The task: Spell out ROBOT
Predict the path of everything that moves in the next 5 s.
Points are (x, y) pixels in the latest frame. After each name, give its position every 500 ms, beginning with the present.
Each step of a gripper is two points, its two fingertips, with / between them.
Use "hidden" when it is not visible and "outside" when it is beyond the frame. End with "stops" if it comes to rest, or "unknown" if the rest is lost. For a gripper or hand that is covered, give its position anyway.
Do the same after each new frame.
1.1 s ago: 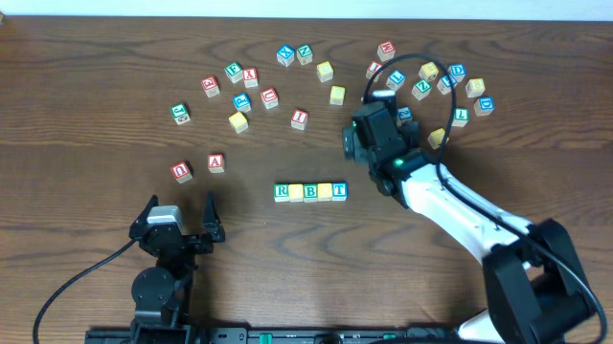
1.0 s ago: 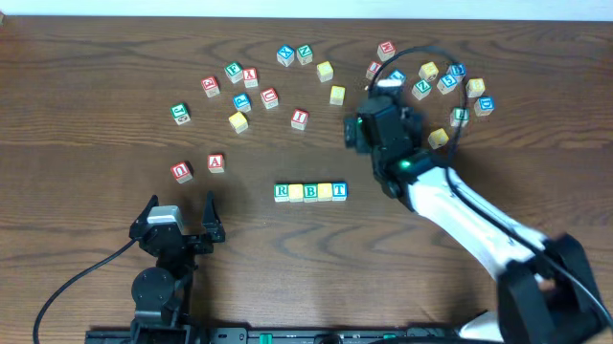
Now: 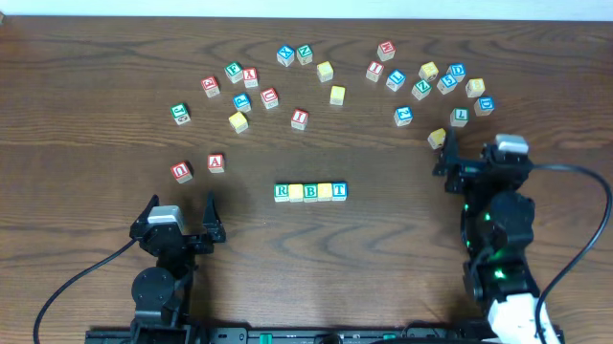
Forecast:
robot's right gripper: (450, 131)/(504, 137) (456, 174)/(510, 178) (447, 193)/(499, 194) (446, 197)/(499, 197) (466, 193)/(521, 198) (453, 194)/(508, 195) (476, 189)/(528, 203) stops

